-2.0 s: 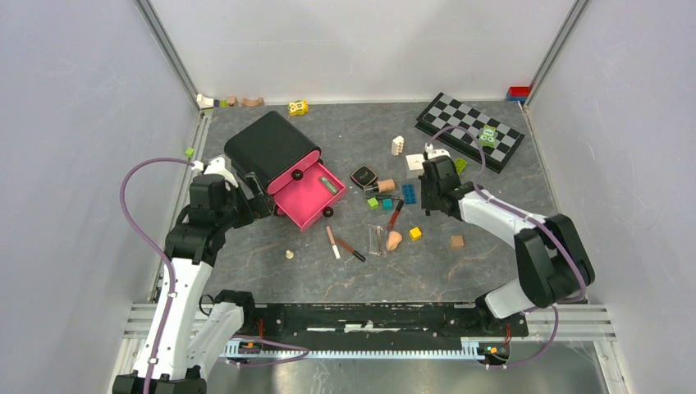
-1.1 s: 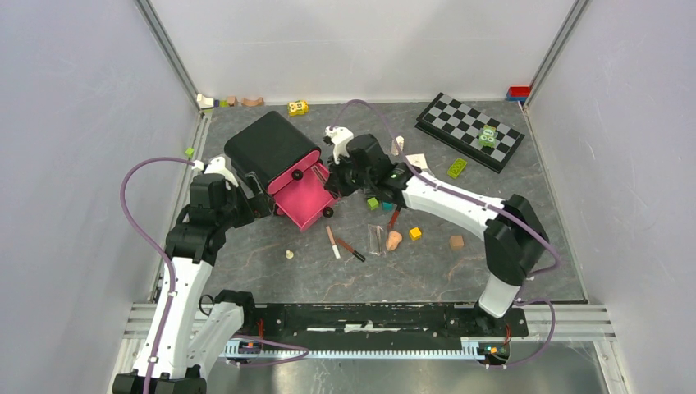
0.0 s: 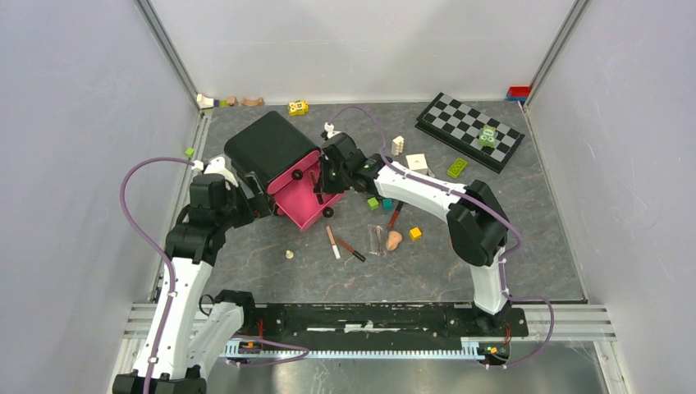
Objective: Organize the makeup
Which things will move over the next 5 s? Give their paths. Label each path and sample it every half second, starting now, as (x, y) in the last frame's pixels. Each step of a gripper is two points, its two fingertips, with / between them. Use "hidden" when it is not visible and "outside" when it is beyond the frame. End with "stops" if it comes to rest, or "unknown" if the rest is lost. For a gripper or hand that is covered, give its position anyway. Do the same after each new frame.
bright red lip gloss with black cap: (395, 216) (395, 216) (395, 216) (395, 216) (395, 216) (395, 216) (395, 216) (397, 216) (406, 207) (377, 190) (334, 181)
robot's right gripper: (318, 190)/(318, 190) (316, 189)/(316, 189) (316, 185)/(321, 184) (321, 179)/(329, 176) (364, 171)/(371, 169) (398, 198)/(406, 198) (394, 212)/(403, 212) (397, 213)/(400, 213) (408, 202)/(408, 202) (374, 185)/(374, 185) (331, 178)/(331, 178)

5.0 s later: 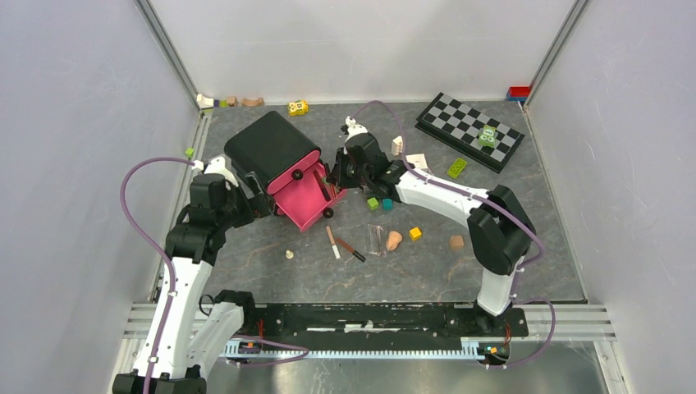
bright red lip gloss with black cap: (331, 181) (321, 187) (311, 191) (311, 194) (319, 191) stops
robot's right gripper: (330, 179)/(330, 179) (319, 181)/(319, 181) (310, 186)/(311, 186) (308, 186)/(314, 186) (318, 179)/(323, 178) (376, 177)/(385, 175) (398, 195)/(410, 184) (399, 199)/(406, 188) (392, 203)/(398, 193) (396, 203)/(398, 200) (397, 196)/(399, 194)

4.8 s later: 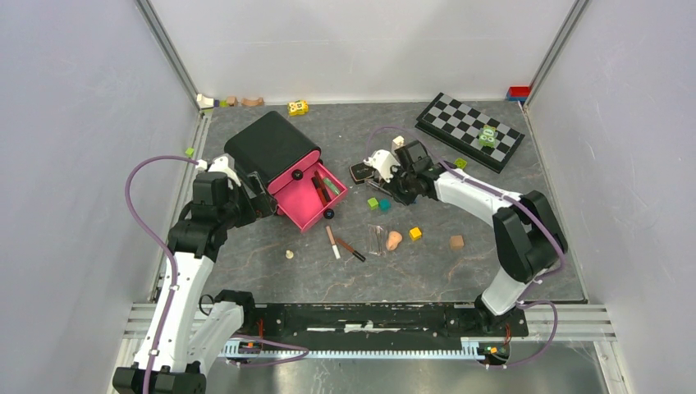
slim black makeup pen: (381, 189) (367, 180) (343, 185) (325, 188) (319, 189) (314, 188) (309, 189) (302, 196) (296, 202) (306, 198) (315, 194)
robot's right gripper: (397, 198)/(398, 196) (380, 192)/(383, 190) (349, 199)/(352, 198) (332, 201)/(335, 201) (323, 203)/(326, 203) (317, 199)/(320, 199) (313, 198)/(315, 198) (309, 196)/(316, 195) (320, 180)/(328, 179) (374, 180)/(382, 178) (381, 177)/(386, 171)

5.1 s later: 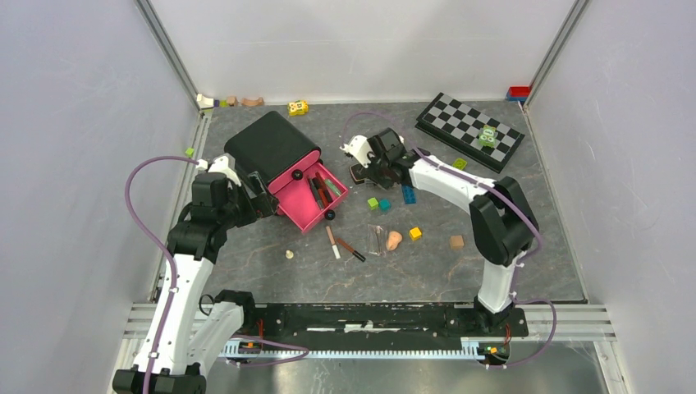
beige foundation bottle: (384, 182) (384, 182) (384, 182) (385, 183) (388, 187) (403, 200) (411, 207) stops
robot's right gripper: (380, 181)/(384, 174) (379, 186)/(382, 175) (381, 189)/(384, 177) (382, 192)/(385, 180) (388, 195)/(391, 185) (404, 208)/(409, 199) (409, 211)/(416, 202) (421, 191)/(435, 181) (449, 167)/(466, 165) (432, 159)/(447, 157) (413, 157)/(426, 154)

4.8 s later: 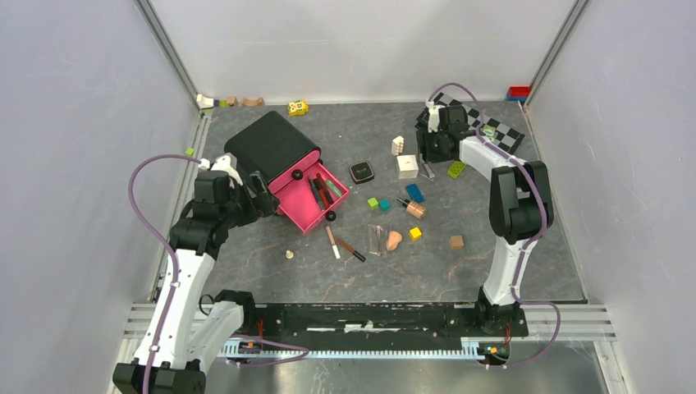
small white tube: (427, 169) (427, 169) (427, 169) (427, 169) (430, 170) (438, 166) (382, 166) (331, 186) (309, 197) (311, 201) (313, 205)
robot's right gripper: (418, 160)/(432, 158) (428, 147)/(444, 144) (422, 161)/(437, 158) (426, 166)/(434, 165) (430, 167)/(433, 166) (437, 162)/(439, 162) (383, 163)/(386, 162) (323, 183)/(325, 182) (303, 197)/(305, 196) (307, 197)/(309, 196) (306, 198)/(313, 195)

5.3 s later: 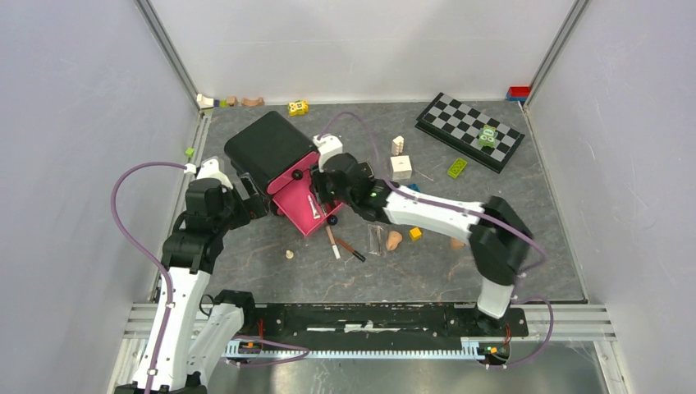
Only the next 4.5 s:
beige concealer with white cap: (333, 242) (333, 242) (333, 242) hidden hidden (341, 252) (350, 252) (312, 205) hidden hidden
robot's right gripper: (311, 187)/(318, 183) (355, 237)/(363, 233) (333, 247)/(343, 241) (332, 250)/(341, 244) (334, 249)/(338, 246) (347, 261)/(349, 259) (359, 264)/(361, 263) (316, 214)/(319, 213) (311, 214)/(313, 213) (306, 209)/(308, 208)

